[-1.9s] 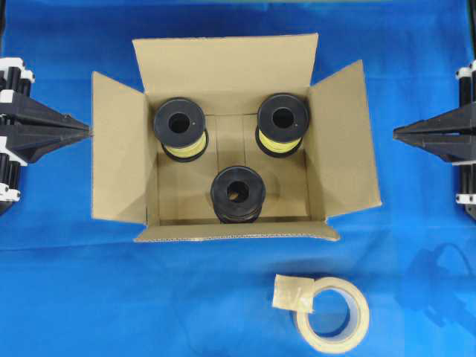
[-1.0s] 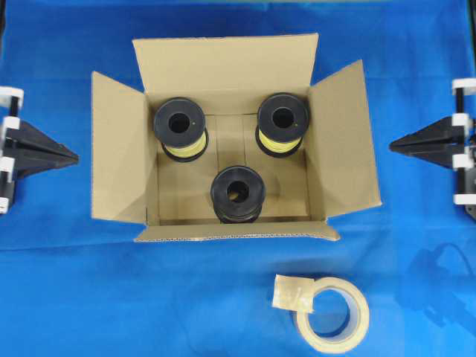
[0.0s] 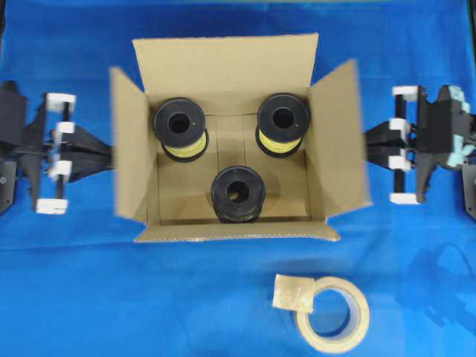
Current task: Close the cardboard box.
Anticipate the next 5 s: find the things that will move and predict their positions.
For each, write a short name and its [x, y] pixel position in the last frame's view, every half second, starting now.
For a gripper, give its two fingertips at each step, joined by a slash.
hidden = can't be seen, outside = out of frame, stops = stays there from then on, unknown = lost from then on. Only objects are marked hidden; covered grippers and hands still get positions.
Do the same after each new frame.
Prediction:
robot's left gripper: [123, 159]/[122, 162] [182, 147]/[182, 151] [209, 147]/[210, 150] [224, 146]/[224, 149] [251, 98]/[252, 101] [254, 91]/[254, 93] stops
robot's right gripper: [342, 151]/[342, 146] [291, 144]/[291, 138] [264, 148]/[265, 142] [262, 150]/[263, 144] [262, 151]/[263, 145] [262, 153]/[263, 147] [262, 156]/[263, 150] [280, 169]/[280, 163] [340, 271]/[336, 264] [328, 288]/[325, 281] [311, 225]/[310, 218]

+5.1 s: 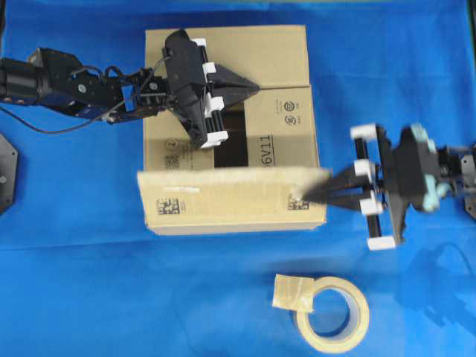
cardboard box: [231, 137] [231, 137] [231, 136] [231, 134] [231, 133] [231, 133] [231, 134] [232, 140] [232, 150] [233, 160] [233, 160]
robot's left gripper: [255, 92]/[255, 95] [255, 93]/[255, 96] [253, 89]/[253, 92] [243, 30]/[244, 33] outside [222, 4]/[223, 7] [222, 9]/[223, 12] [233, 46]/[234, 49] [235, 125]/[235, 128] [227, 141]/[228, 144] [223, 144]/[223, 147]
robot's right gripper: [308, 203]/[307, 197] [304, 184]/[304, 178] [302, 184]/[302, 179] [302, 184]/[302, 179] [301, 184]/[301, 178] [301, 183]/[301, 178] [300, 183]/[300, 177] [300, 181]/[300, 176] [299, 180]/[299, 175] [298, 177]/[298, 171] [296, 158]/[296, 152]

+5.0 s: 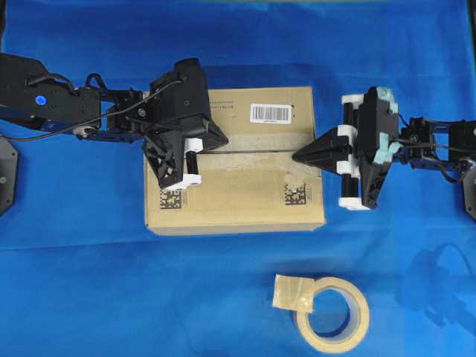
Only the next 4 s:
robot's left gripper: [223, 144]/[223, 147] [223, 144]/[224, 147] [221, 148]/[222, 150] [202, 144]/[202, 147] [172, 152]/[172, 155] [170, 156]/[170, 159] stops
robot's right gripper: [296, 158]/[296, 152] [295, 155]/[296, 149] [295, 150]/[295, 145] [294, 150]/[295, 144] [294, 149]/[295, 144] [294, 145]/[295, 140] stops

